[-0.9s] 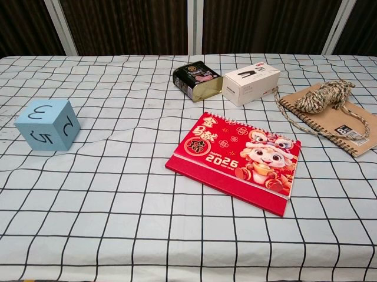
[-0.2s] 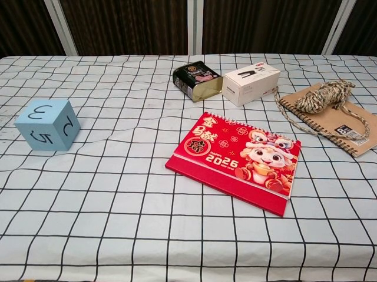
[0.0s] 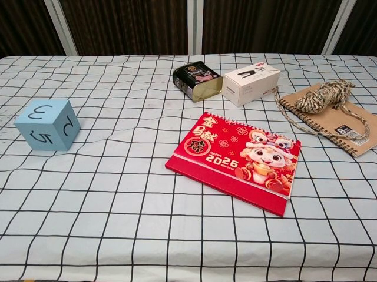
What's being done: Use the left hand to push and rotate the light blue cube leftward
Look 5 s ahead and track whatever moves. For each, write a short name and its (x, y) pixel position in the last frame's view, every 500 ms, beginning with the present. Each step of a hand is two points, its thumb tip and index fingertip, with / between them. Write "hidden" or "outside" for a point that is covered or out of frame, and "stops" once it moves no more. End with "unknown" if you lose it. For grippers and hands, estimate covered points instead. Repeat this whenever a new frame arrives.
light blue numbered cube: (48, 125) (48, 125) (48, 125) (49, 124) (52, 121) (58, 119) (59, 114) (57, 109) (53, 104) (48, 101) (39, 99)
left robot hand: outside outside (4, 152)/(30, 134) (8, 151)/(45, 136) (17, 142)/(52, 130) (33, 133)/(66, 123) (41, 118)/(71, 111) (44, 106)/(72, 102) (46, 95)/(71, 93) (41, 85)/(63, 85) (26, 77)/(47, 79)

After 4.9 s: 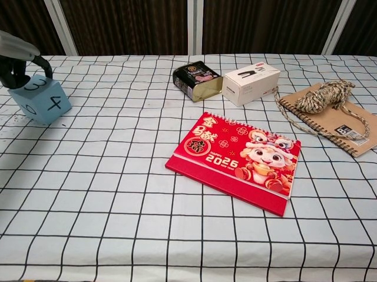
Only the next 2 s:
light blue numbered cube: (40, 99) (36, 100) (32, 102) stops
left robot hand: (28, 78)/(50, 79) (15, 73)/(36, 77) (6, 72)/(26, 79) (2, 64)/(23, 72) outside

